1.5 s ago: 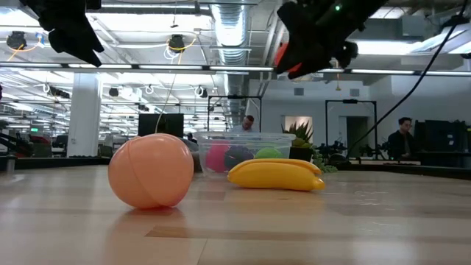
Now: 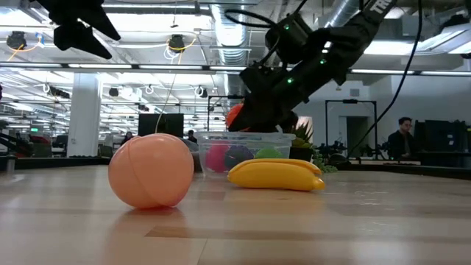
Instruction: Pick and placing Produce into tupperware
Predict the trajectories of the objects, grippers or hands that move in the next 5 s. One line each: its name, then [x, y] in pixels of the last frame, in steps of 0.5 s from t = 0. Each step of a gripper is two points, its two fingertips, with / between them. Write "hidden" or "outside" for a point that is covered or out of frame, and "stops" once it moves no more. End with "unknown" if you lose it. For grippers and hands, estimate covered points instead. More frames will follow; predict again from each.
red toy tomato: [240, 118] [241, 131] [243, 145] [241, 151] stops
robot's right gripper: [230, 129]/[239, 135] [233, 135]/[241, 140] [234, 137]/[243, 143] [238, 129]/[246, 136] [251, 92]/[258, 102] [283, 52]/[285, 67] [312, 43]/[312, 61] [310, 63]/[311, 80] [294, 112]/[299, 124] [281, 128]/[287, 136] [284, 126]/[283, 134]

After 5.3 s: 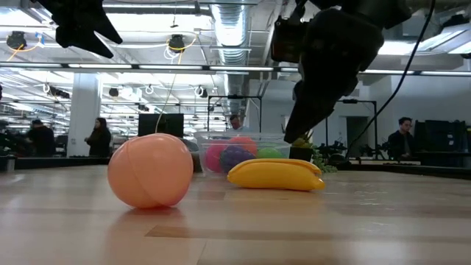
yellow toy banana bunch: [276, 174] [276, 174] [276, 174] [276, 174] [277, 174] [279, 174] [277, 174] [276, 174] [277, 171] [284, 157] [280, 134]
robot's right gripper: [290, 130]/[287, 140] [277, 124]/[277, 135] [275, 126]/[274, 137] [262, 151]/[263, 158] [272, 162]/[274, 166] [280, 183]/[282, 184] [281, 184]/[284, 185] [281, 185]/[284, 185] [281, 182]/[285, 184] [286, 165]/[290, 169] [285, 145]/[288, 152]

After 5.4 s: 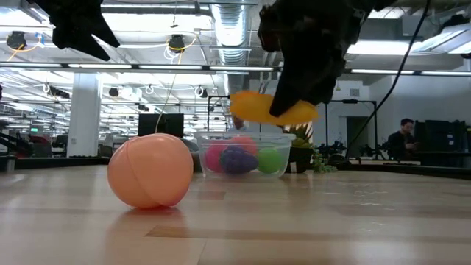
yellow toy banana bunch: [273, 108] [266, 97] [258, 88] [255, 75] [256, 55] [264, 27] [273, 102] [280, 165] [286, 172] stops
robot's right gripper: [274, 113]/[279, 124] [265, 84]/[270, 96] [260, 84]/[266, 95] [256, 78]/[263, 89] [255, 54]/[263, 67] [264, 19]/[271, 32] [272, 0]/[279, 13] [283, 13]/[288, 24] [297, 40]/[298, 52] [309, 66]/[303, 72] [328, 103]/[308, 103]

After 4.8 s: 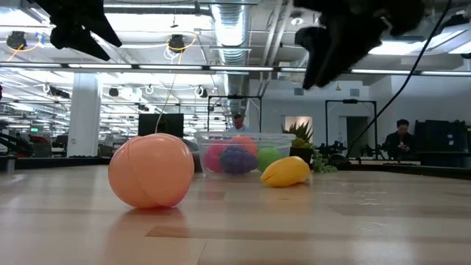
yellow toy banana bunch: [286, 172] [286, 172] [286, 172] [286, 172] [271, 171] [259, 170] stops
robot's left gripper: [110, 60]/[120, 47] [112, 65]/[123, 54] [114, 68]/[126, 58] [114, 68]/[126, 58] [113, 68]/[125, 59] [113, 67]/[125, 58] stops
robot's right gripper: [320, 83]/[305, 86] [324, 124]/[301, 120] [312, 134]/[288, 127] [304, 133]/[279, 125] [301, 160]/[271, 148] [303, 162]/[274, 151] [284, 152]/[264, 141] [280, 161]/[263, 150] [260, 157]/[252, 147] [265, 159]/[259, 149] [266, 160]/[260, 153]

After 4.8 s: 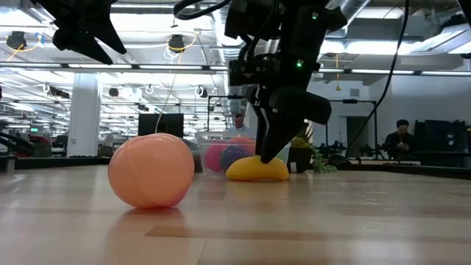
yellow toy banana bunch: [258, 169] [258, 169] [263, 170] [274, 171] [281, 172] [279, 173] [279, 173] [281, 172] [285, 169] stops
robot's right gripper: [265, 159]/[259, 151] [266, 163]/[259, 155] [271, 167]/[263, 160] [293, 171]/[281, 167] [290, 169]/[280, 168] [285, 167]/[277, 168] [295, 190]/[285, 187] [293, 191]/[286, 188] [292, 178]/[287, 177] [294, 177]/[289, 177] [296, 176]/[290, 177]

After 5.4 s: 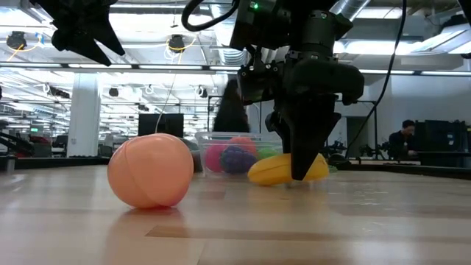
yellow toy banana bunch: [288, 169] [288, 172] [287, 163] [286, 155] [286, 132] [261, 61] [241, 32] [234, 27] [230, 23] stops
robot's right gripper: [297, 176]/[290, 176] [299, 175]/[291, 177] [298, 174]/[291, 176] [299, 170]/[292, 172] [292, 133]/[288, 138] [260, 57]/[261, 70] [239, 24]/[242, 39] [230, 14]/[233, 31] [227, 14]/[231, 30] [222, 8]/[226, 25] [218, 4]/[223, 20]

